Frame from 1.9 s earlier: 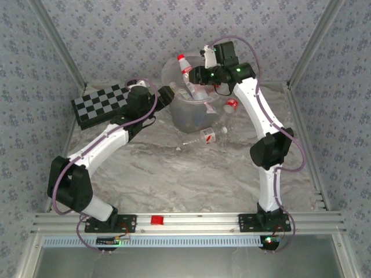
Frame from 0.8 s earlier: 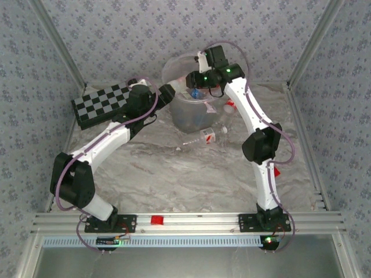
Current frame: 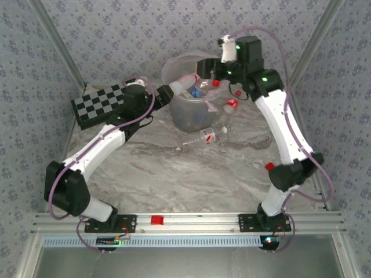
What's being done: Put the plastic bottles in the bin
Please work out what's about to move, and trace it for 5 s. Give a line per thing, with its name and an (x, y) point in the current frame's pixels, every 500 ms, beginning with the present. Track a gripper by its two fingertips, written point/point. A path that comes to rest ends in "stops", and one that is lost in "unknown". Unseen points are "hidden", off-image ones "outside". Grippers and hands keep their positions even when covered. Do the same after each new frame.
Coca-Cola bottle with red label: (228, 111) (228, 111) (228, 111) (229, 111) (236, 110) (234, 113) (212, 129) (212, 129) (211, 129) (213, 130) (227, 108)
robot's left gripper: (155, 99)/(169, 90) (146, 110)/(163, 107) (140, 140)/(156, 139) (142, 142)/(158, 140) (146, 138)/(163, 138) (170, 134)/(185, 139) (200, 135)/(213, 144) (208, 136)/(214, 139) (207, 138)/(213, 143) (209, 139)/(215, 144) (203, 133)/(215, 144)
robot's right gripper: (198, 66)/(212, 66) (246, 85)/(259, 94) (231, 100)/(242, 110) (228, 100)/(236, 109) (240, 96)/(247, 103) (232, 106)/(240, 109) (209, 124)/(215, 123) (207, 122)/(214, 121) (220, 102)/(233, 101) (216, 103)/(223, 103) (231, 84)/(237, 84)

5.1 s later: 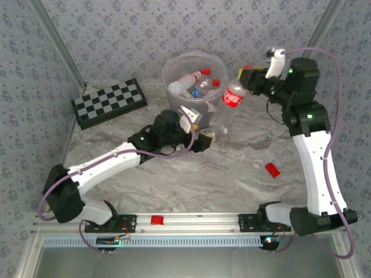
white bottle with red cap: (188, 82) (188, 82) (189, 82) (189, 81) (189, 78) (191, 77) (193, 75) (196, 73) stops
Coca-Cola bottle with red label: (230, 103) (222, 68) (210, 71) (210, 77) (201, 80) (201, 81) (201, 85) (201, 91) (201, 96) (201, 100) (201, 104)
translucent plastic bin: (194, 93) (194, 93) (194, 93) (195, 92) (196, 92) (198, 91) (200, 91) (203, 92) stops
robot's left gripper: (197, 127)/(211, 138) (156, 102)/(172, 99) (158, 104)/(174, 100) (158, 102)/(174, 97) (157, 101)/(173, 96) (159, 100)/(174, 94) (163, 99)/(177, 93) (163, 99)/(177, 93) (163, 100)/(178, 94) (162, 100)/(178, 94) (157, 105)/(174, 103)
robot's right gripper: (241, 71)/(247, 71) (234, 33)/(241, 32) (209, 43)/(215, 40) (204, 53)/(210, 50) (196, 56)/(201, 54) (198, 56)/(203, 55) (195, 70)/(200, 68) (192, 79)/(196, 77) (194, 87)/(204, 82) (196, 69)/(202, 66) (193, 86)/(202, 84)

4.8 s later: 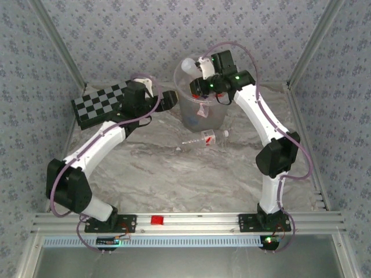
clear bottle with white cap: (202, 139) (202, 139) (202, 139) (204, 140) (203, 138) (205, 135) (222, 118) (234, 83) (229, 64) (226, 67) (223, 68)
robot's left gripper: (158, 99)/(175, 96) (164, 122)/(180, 124) (179, 133)/(193, 141) (187, 141)/(197, 150) (182, 146)/(188, 150) (192, 145)/(198, 150) (197, 141)/(205, 149) (183, 128)/(197, 136) (154, 80)/(170, 78) (161, 78)/(177, 75) (165, 86)/(180, 82)
robot's right gripper: (192, 88)/(198, 86) (202, 73)/(217, 70) (246, 105)/(259, 111) (246, 120)/(258, 128) (233, 128)/(241, 136) (212, 132)/(222, 137) (219, 124)/(227, 126) (246, 69)/(258, 67) (224, 54)/(236, 51) (225, 54)/(236, 51) (221, 54)/(231, 49)

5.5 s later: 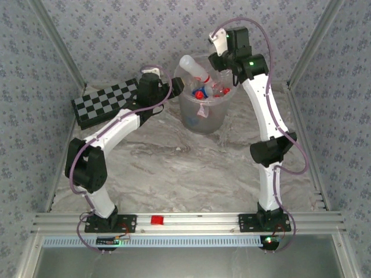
white bottle with red cap: (197, 71) (197, 70) (197, 69) (196, 69) (195, 68) (194, 68) (197, 68) (199, 69) (205, 68) (207, 68) (209, 67)
clear bottle with white cap: (220, 69) (211, 70) (210, 66) (210, 67) (209, 67) (205, 71) (212, 63) (218, 66) (220, 72) (221, 71) (227, 73)
translucent plastic bin: (206, 93) (206, 94) (206, 94) (206, 94) (206, 94) (206, 94) (206, 94) (208, 95) (213, 94) stops
robot's left gripper: (165, 88)/(179, 82) (164, 89)/(178, 83) (162, 90)/(176, 85) (161, 79)/(176, 74) (166, 64)/(179, 57) (167, 80)/(179, 73) (163, 82)/(175, 74) (162, 84)/(174, 77) (163, 87)/(176, 80) stops
robot's right gripper: (213, 60)/(221, 55) (202, 80)/(216, 71) (214, 76)/(232, 69) (220, 54)/(232, 54) (208, 55)/(222, 55) (201, 64)/(210, 62) (209, 58)/(218, 56) (222, 49)/(231, 51) (216, 59)/(225, 62) (212, 59)/(230, 62) (219, 61)/(234, 64)

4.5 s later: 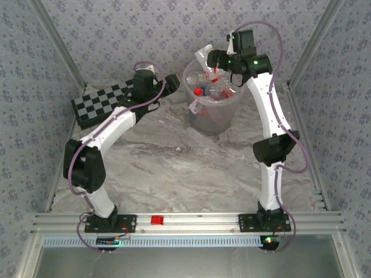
robot's left gripper: (163, 87)/(176, 80) (162, 89)/(175, 82) (161, 89)/(174, 82) (153, 93)/(170, 89) (127, 111)/(149, 108) (103, 137)/(124, 134) (108, 134)/(128, 132) (102, 132)/(122, 129) stops
robot's right gripper: (212, 59)/(229, 63) (219, 61)/(234, 63) (219, 60)/(236, 62) (246, 66)/(268, 71) (258, 97)/(280, 103) (245, 143)/(266, 144) (241, 134)/(262, 134) (239, 134)/(259, 132) (241, 132)/(262, 131) (247, 135)/(267, 136) (247, 133)/(266, 134)

